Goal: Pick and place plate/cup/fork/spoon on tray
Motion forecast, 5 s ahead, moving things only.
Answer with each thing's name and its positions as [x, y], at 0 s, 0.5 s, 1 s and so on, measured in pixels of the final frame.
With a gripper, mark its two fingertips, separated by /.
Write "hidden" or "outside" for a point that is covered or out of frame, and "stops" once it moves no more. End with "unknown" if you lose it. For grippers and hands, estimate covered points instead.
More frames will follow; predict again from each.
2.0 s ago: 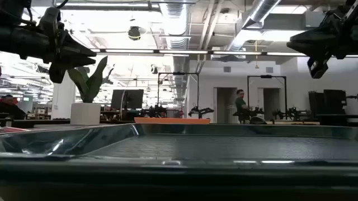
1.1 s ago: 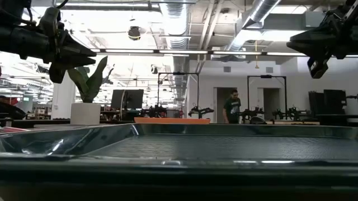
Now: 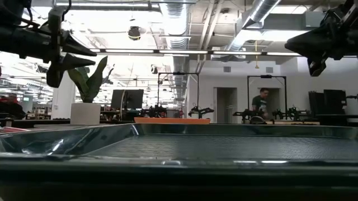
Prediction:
orange plate: [172, 121] [172, 121] [172, 121] [172, 121] [172, 121] [172, 121] [174, 121] [183, 115] [203, 82] [237, 50] [281, 53]
robot's left gripper: [100, 58]/[101, 53] [97, 60]/[99, 55] [103, 3]/outside [124, 41]/[137, 28] [129, 63]/[143, 55] [135, 88]/[147, 85] [139, 116]/[152, 114] [147, 117]/[148, 117] [165, 90]/[165, 90] [185, 68]/[185, 68] [215, 79]/[215, 79]
robot's right gripper: [288, 44]/[285, 49] [288, 39]/[286, 46] [284, 34]/[283, 42] [284, 30]/[283, 47] [252, 48]/[260, 57] [237, 79]/[248, 85] [234, 81]/[245, 87] [233, 76]/[243, 84] [245, 36]/[252, 49] [264, 22]/[269, 36] [267, 35]/[274, 47]

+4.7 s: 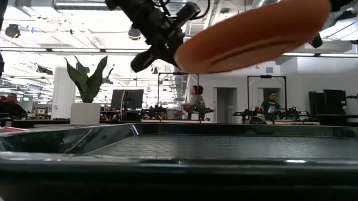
orange plate: [255, 37] [299, 64] [319, 85] [323, 96] [323, 102] [325, 115] [324, 128] stops
robot's left gripper: [193, 67]/[193, 67] [246, 77]/[246, 77] [279, 91]/[279, 91] [278, 96]/[278, 96] [275, 98]/[275, 98] [286, 111]/[286, 111] [280, 112]/[291, 108] [268, 86]/[294, 74] [165, 11]/outside outside outside
robot's right gripper: [267, 29]/[273, 41] [266, 37]/[274, 49] [270, 43]/[278, 54] [271, 45]/[279, 56] [271, 45]/[279, 56] [272, 45]/[280, 56] [272, 46]/[280, 57] [272, 46]/[280, 57] [274, 46]/[281, 57] [276, 49]/[283, 59] [276, 57]/[284, 66]

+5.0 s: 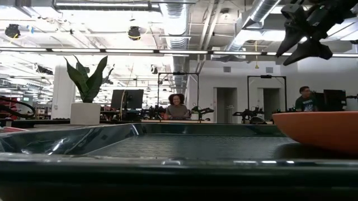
yellow cup: hidden hidden hidden [78, 19] [181, 50] [242, 75] [257, 87] [260, 91] [258, 93] [256, 94] [254, 95]
robot's left gripper: outside outside outside [111, 14]/[111, 13] [193, 59]/[193, 59] [230, 74]/[230, 74] [243, 86]/[243, 86] [247, 85]/[247, 85] [247, 85]/[247, 85] [243, 87]/[243, 87] [238, 89]/[238, 89]
robot's right gripper: [276, 57]/[284, 66] [274, 61]/[282, 69] [274, 57]/[283, 68] [276, 49]/[284, 61] [266, 46]/[273, 57] [262, 27]/[269, 38] [268, 37]/[276, 46] stops

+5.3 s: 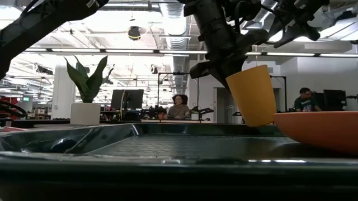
yellow cup: [252, 95] [248, 101] [248, 102] [256, 105] [258, 107] stops
robot's left gripper: [238, 89]/[238, 89] [232, 95]/[232, 95] [234, 94]/[234, 94] [243, 91]/[248, 89] [240, 92]/[258, 84] [246, 90]/[266, 79] [237, 77]/[254, 64] [192, 23]/[206, 8] outside outside outside
robot's right gripper: [266, 41]/[274, 49] [264, 45]/[272, 53] [264, 45]/[272, 53] [264, 45]/[272, 52] [264, 45]/[273, 53] [265, 45]/[273, 53] [265, 45]/[273, 53] [270, 51]/[277, 60] [259, 70]/[265, 77] [259, 69]/[264, 76] [259, 89]/[263, 93]

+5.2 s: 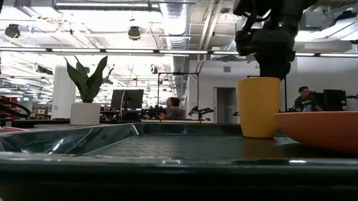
yellow cup: [258, 107] [299, 103] [325, 105] [336, 111] stops
red utensil: [12, 130] [12, 130] [12, 130] [12, 130] [12, 130] [12, 130] [18, 129] [26, 128] [34, 128] hidden hidden
robot's left gripper: outside outside outside [152, 17]/[160, 0] [126, 5]/outside [77, 46]/[88, 33] [32, 93]/[29, 90] [15, 117]/[9, 118] [10, 127]/[10, 127] [87, 85]/[87, 85] outside
robot's right gripper: [262, 94]/[265, 98] [299, 85]/[299, 85] [333, 87]/[334, 87] [339, 91]/[340, 91] [331, 87]/[335, 89] [324, 70]/[330, 77] [317, 65]/[324, 74] [317, 65]/[324, 74] [317, 64]/[325, 73] [299, 32]/[305, 46] outside

